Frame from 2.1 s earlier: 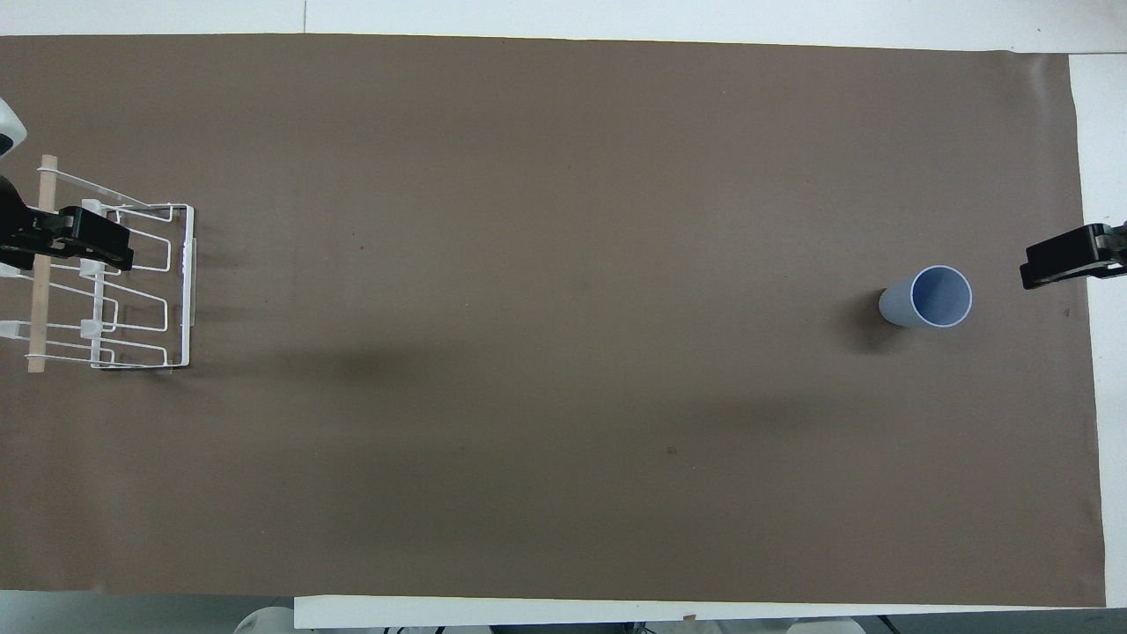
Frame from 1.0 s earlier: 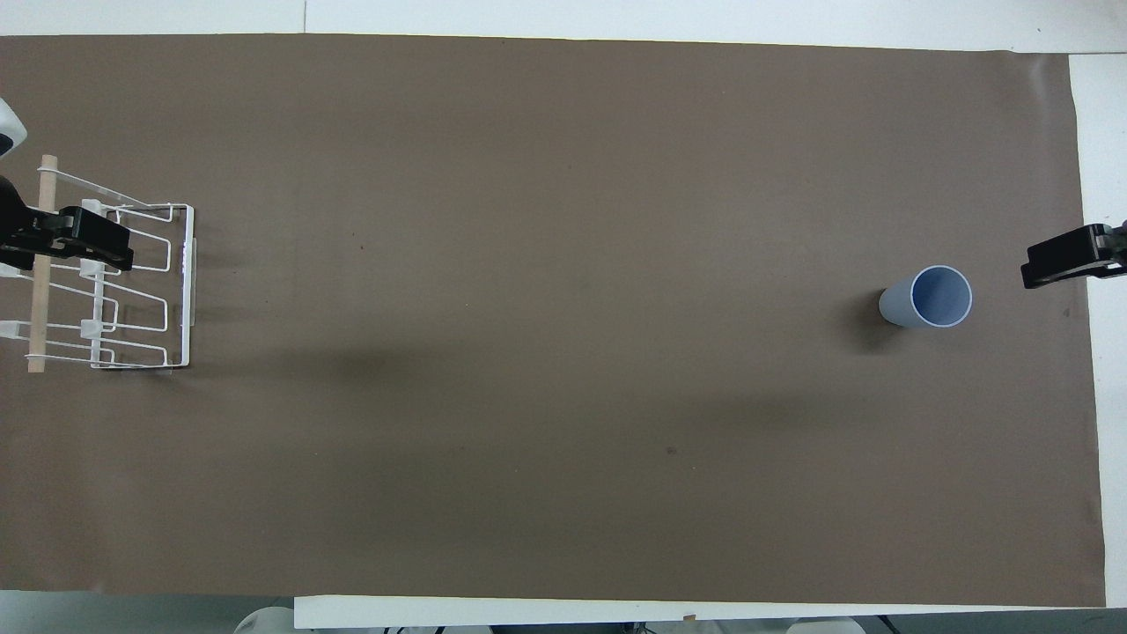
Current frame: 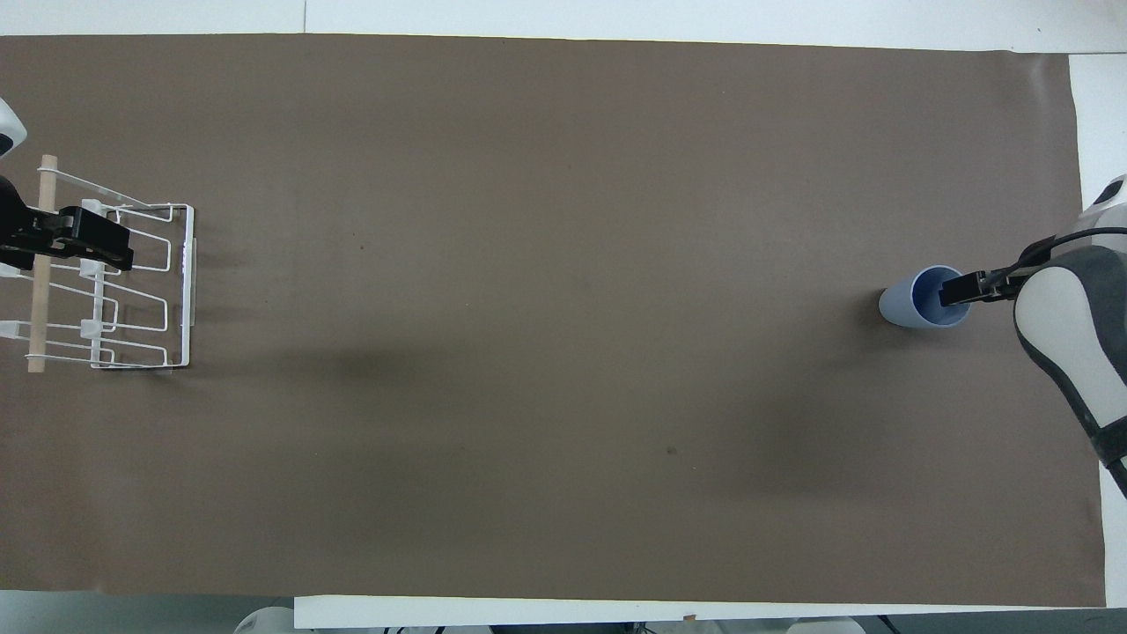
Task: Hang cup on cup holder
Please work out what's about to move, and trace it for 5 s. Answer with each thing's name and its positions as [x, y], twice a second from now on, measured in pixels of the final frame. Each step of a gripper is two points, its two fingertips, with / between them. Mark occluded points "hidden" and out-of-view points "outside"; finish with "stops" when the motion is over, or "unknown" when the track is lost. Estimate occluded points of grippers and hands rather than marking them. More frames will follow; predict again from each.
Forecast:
blue plastic cup: [926, 298] [926, 298] [919, 298] [861, 299] [735, 298] [583, 304] [477, 322] [453, 329] [449, 332] [452, 331] [455, 325]
robot's left gripper: [121, 259]/[28, 259] [121, 259]/[28, 259] [125, 259]/[32, 258] [115, 276]/[20, 280] [153, 259]/[67, 296] [279, 242]/[223, 323] [369, 258]/[358, 360] [427, 272]/[427, 370] [445, 290]/[447, 380] [444, 294]/[448, 373] [450, 295]/[452, 366]
robot's right gripper: [1017, 288]/[953, 294] [994, 286]/[947, 291] [961, 294]/[958, 295] [883, 295]/[880, 296] [750, 302]/[749, 302] [601, 312]/[599, 312] [505, 333]/[503, 332] [490, 337]/[488, 336] stops

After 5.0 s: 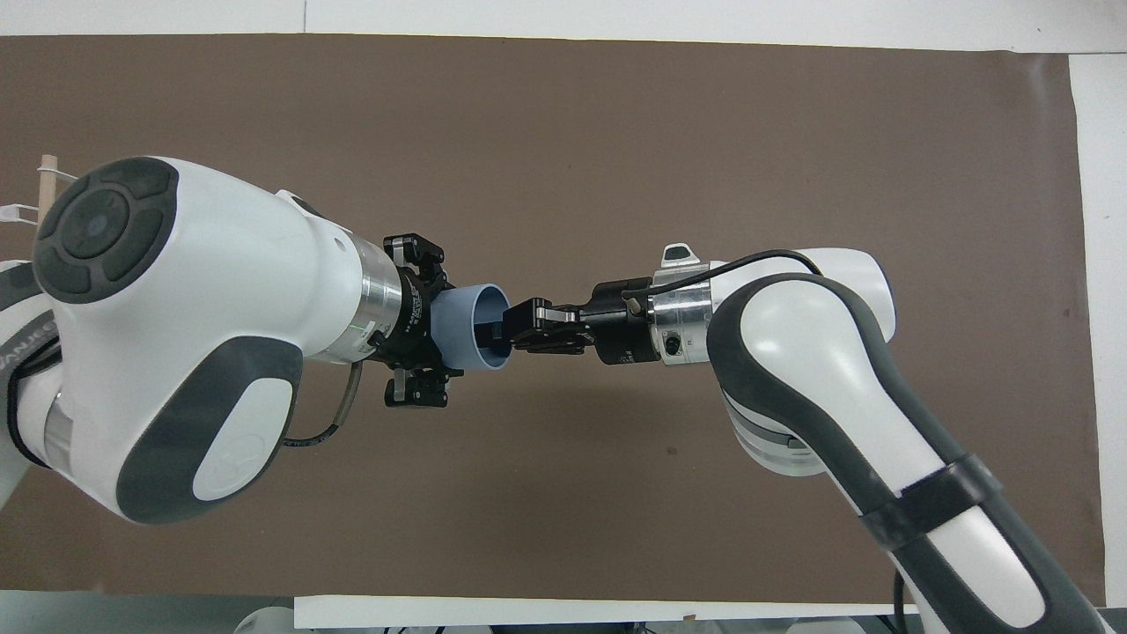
blue plastic cup: [456, 328] [445, 300] [251, 255] [105, 224] [27, 185] [37, 165] [27, 163] [47, 173] [95, 207] [116, 220] [116, 220]
robot's left gripper: [450, 295]/[452, 366] [439, 275]/[444, 346] [238, 223]/[244, 290] [69, 194]/[52, 259] [55, 175]/[23, 227] [36, 144]/[7, 201] [18, 140]/outside [47, 151]/[29, 210] [70, 146]/[48, 213] [83, 149]/[63, 219] [130, 160]/[87, 215]
robot's right gripper: [483, 338]/[481, 337] [510, 291]/[485, 280] [652, 225]/[610, 206] [869, 224]/[805, 233] [1104, 227]/[999, 247] outside/[1049, 286] outside/[1041, 293] outside/[1042, 303] outside/[1034, 310] stops

